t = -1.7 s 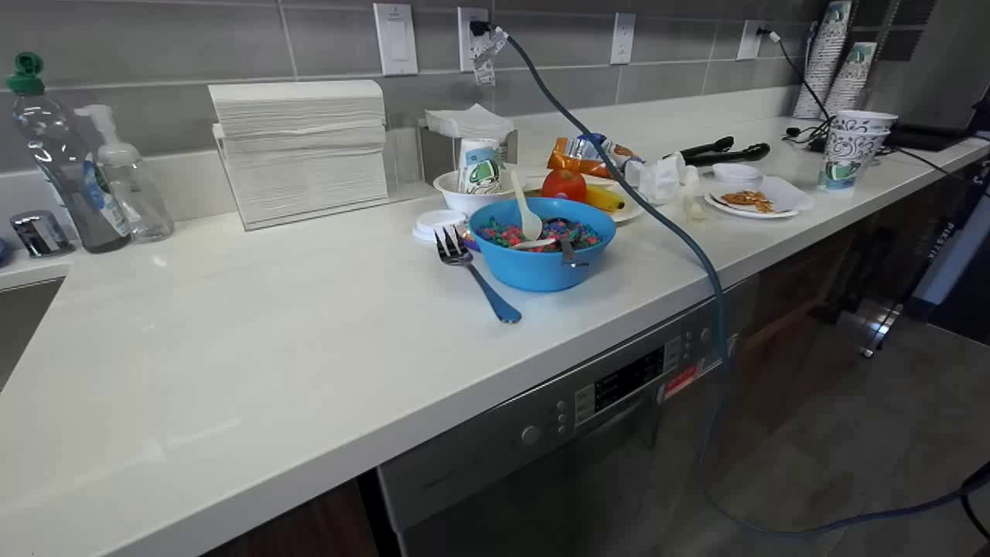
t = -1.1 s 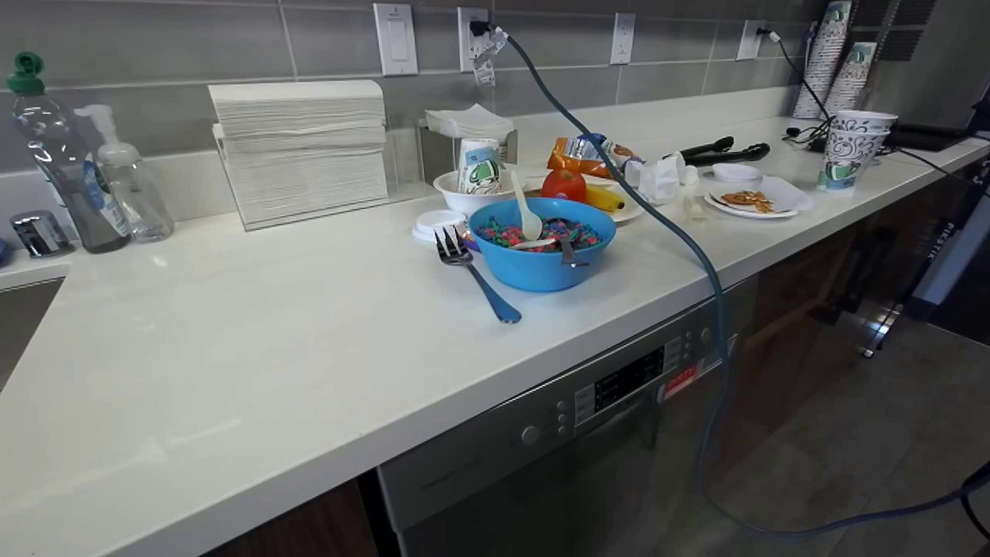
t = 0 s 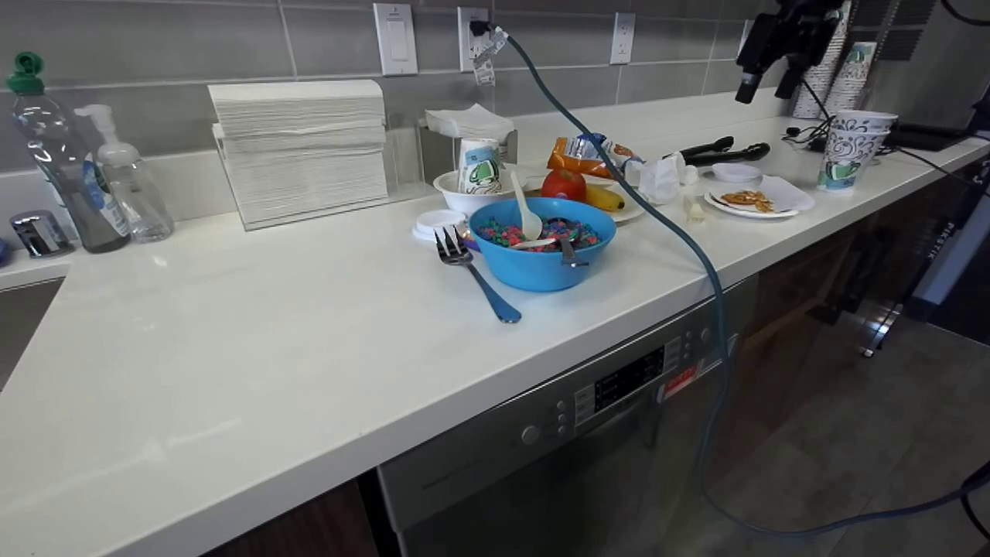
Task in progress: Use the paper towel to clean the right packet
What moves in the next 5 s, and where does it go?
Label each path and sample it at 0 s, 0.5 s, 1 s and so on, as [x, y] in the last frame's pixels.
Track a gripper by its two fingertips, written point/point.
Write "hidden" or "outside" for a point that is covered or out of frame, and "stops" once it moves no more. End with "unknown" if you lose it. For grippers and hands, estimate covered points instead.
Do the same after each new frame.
crumpled white paper towel: [656, 179] [656, 179] [655, 178] [651, 174] [648, 169] [659, 147] [675, 112] [675, 92] [664, 74] [654, 60] [634, 60]
gripper: [778, 100]/[742, 105] [737, 124]/[705, 133] [705, 145]/[671, 153] [682, 170]/[651, 176] [656, 177]/[645, 178] [659, 148]/[658, 148] [691, 105]/[690, 105] [677, 95]/[676, 95] [668, 61]/[667, 61] [657, 57]/[656, 57] [640, 61]/[639, 61]

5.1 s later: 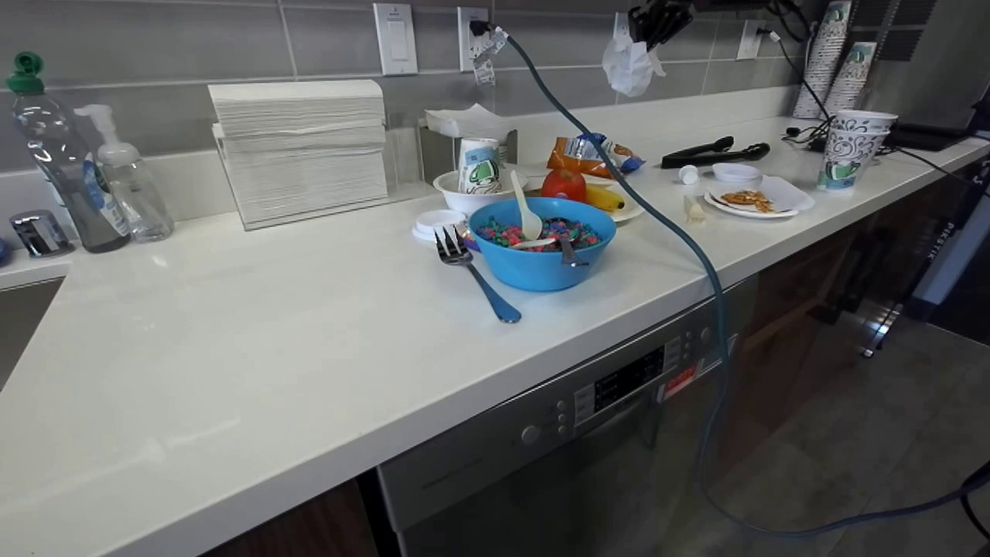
crumpled white paper towel: [631, 60] [589, 94] [579, 115] [576, 129] [583, 127] [595, 99] [616, 92] [628, 120] [635, 139] [632, 153] [638, 164]
gripper: [634, 63]/[633, 63] [590, 91]/[589, 91] [569, 109]/[569, 109] [579, 120]/[578, 120] [595, 121]/[594, 121] [595, 88]/[594, 88] [619, 85]/[618, 86] [636, 120]/[635, 120] [642, 147]/[641, 147] [625, 160]/[624, 160] [628, 175]/[627, 175]

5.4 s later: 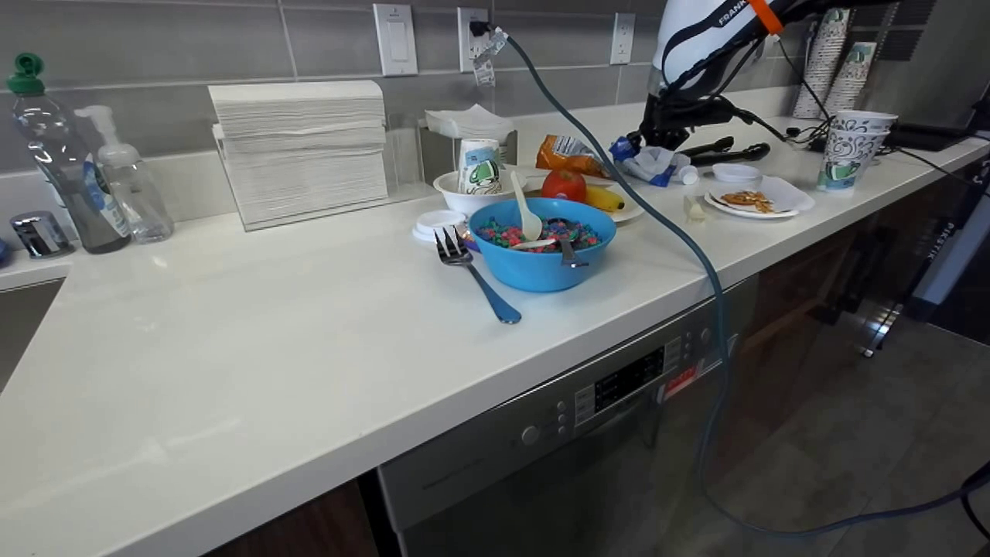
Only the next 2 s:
gripper: [649, 171]/[648, 171] [658, 167]/[657, 168] [658, 148]/[640, 150] [662, 88]/[623, 88] [675, 66]/[636, 66]

